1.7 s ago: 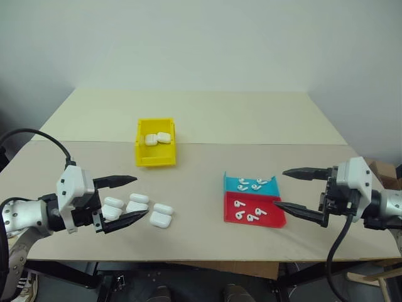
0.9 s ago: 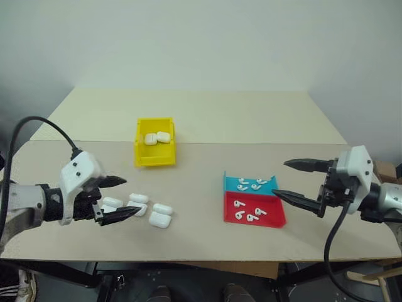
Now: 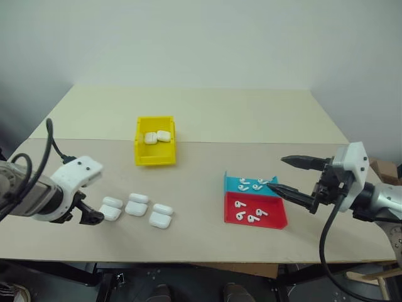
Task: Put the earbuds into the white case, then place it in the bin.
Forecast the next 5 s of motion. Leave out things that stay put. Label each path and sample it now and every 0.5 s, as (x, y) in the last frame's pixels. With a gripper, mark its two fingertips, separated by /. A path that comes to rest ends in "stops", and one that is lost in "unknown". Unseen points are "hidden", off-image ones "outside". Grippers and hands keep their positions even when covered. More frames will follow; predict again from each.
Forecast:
white earbud case: (111, 209) (114, 207) (117, 206) (119, 205) (118, 205) (118, 205) (128, 176) (161, 141) (187, 162) (185, 175) (181, 171)
left gripper: (95, 187)/(104, 217) (102, 193)/(114, 216) (109, 199)/(124, 215) (112, 203)/(129, 216) (110, 204)/(128, 216) (110, 204)/(127, 212) (124, 176)/(140, 183) (161, 139)/(176, 154) (187, 154)/(198, 183) (186, 163)/(195, 199) (183, 159)/(192, 196)
right gripper: (281, 159)/(266, 184) (280, 159)/(265, 184) (278, 159)/(264, 184) (278, 158)/(263, 183) (280, 157)/(264, 182) (282, 156)/(266, 182) (282, 155)/(264, 181) (272, 167)/(258, 193) (261, 192)/(256, 214) (263, 200)/(262, 216) (264, 206)/(263, 217)

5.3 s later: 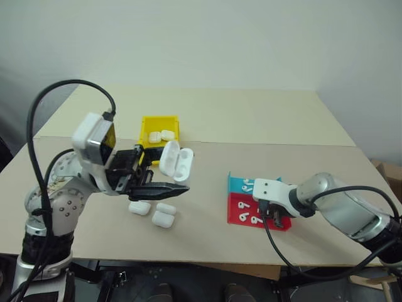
white earbud case: (177, 163) (185, 163) (212, 155) (210, 155) (210, 154) (211, 153) (207, 148) (203, 152) (201, 152) stops
white earbud: (264, 214) (254, 174) (244, 109) (221, 132) (218, 139) (217, 144) (213, 142) (209, 145) (207, 145) stops
white earbud: hidden (263, 189) (261, 189) (260, 188) (260, 188) (261, 188) (264, 189) (258, 187) (259, 187) (257, 187) (256, 180)
left gripper: (180, 152)/(190, 188) (188, 152)/(197, 189) (212, 148)/(222, 177) (210, 148)/(220, 177) (211, 147)/(221, 176) (212, 146)/(222, 175) (208, 142)/(218, 171) (203, 145)/(215, 173) (201, 145)/(213, 174) stops
right gripper: (264, 211)/(264, 216) (253, 171)/(251, 176) (245, 101)/(240, 106) (220, 123)/(214, 130) (219, 127)/(212, 138) (221, 131)/(213, 146) (246, 116)/(231, 144) (257, 165)/(261, 182) (252, 177)/(258, 191) (253, 180)/(257, 190) (254, 176)/(256, 183)

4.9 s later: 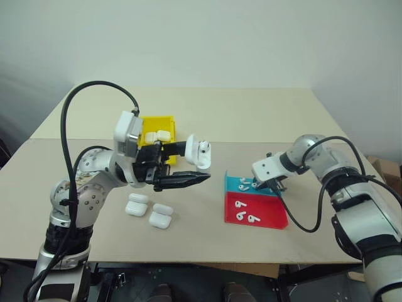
white earbud case: (199, 154) (199, 147) (202, 143) (207, 139) (212, 135) (211, 137) (210, 139) (209, 139) (209, 137) (213, 138) (225, 147)
white earbud: (204, 147) (205, 140) (208, 137) (211, 132) (215, 126) (214, 129) (214, 131) (214, 130) (213, 130) (217, 132) hidden
white earbud: (256, 186) (257, 157) (254, 123) (233, 127) (213, 131) (212, 134) (212, 136) (213, 135) (212, 139) (216, 142) hidden
left gripper: (199, 147)/(211, 176) (199, 142)/(211, 169) (202, 138)/(214, 166) (207, 135)/(218, 160) (212, 132)/(223, 155) (211, 134)/(222, 156) (211, 135)/(221, 158) (210, 135)/(221, 157) (210, 134)/(220, 156) (214, 135)/(224, 158) (224, 142)/(234, 164)
right gripper: (254, 182)/(256, 189) (256, 153)/(254, 162) (255, 117)/(249, 124) (235, 121)/(229, 128) (215, 125)/(209, 131) (214, 128)/(208, 137) (213, 130)/(207, 139) (214, 130)/(208, 139) (212, 130)/(206, 152) (221, 130)/(216, 150) (209, 139)/(207, 148)

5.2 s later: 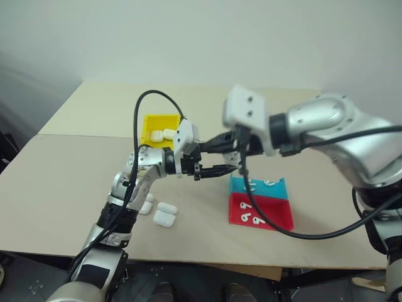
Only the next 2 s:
white earbud case: (231, 153) (209, 133) (188, 133) (171, 145) (163, 150)
left gripper: (230, 146)/(239, 167) (205, 128)/(218, 145) (180, 113)/(199, 124) (162, 107)/(184, 114) (155, 101)/(180, 112)
right gripper: (199, 145)/(198, 148) (220, 133)/(219, 136) (231, 122)/(230, 124) (241, 133)/(240, 135) (250, 140)/(249, 142)

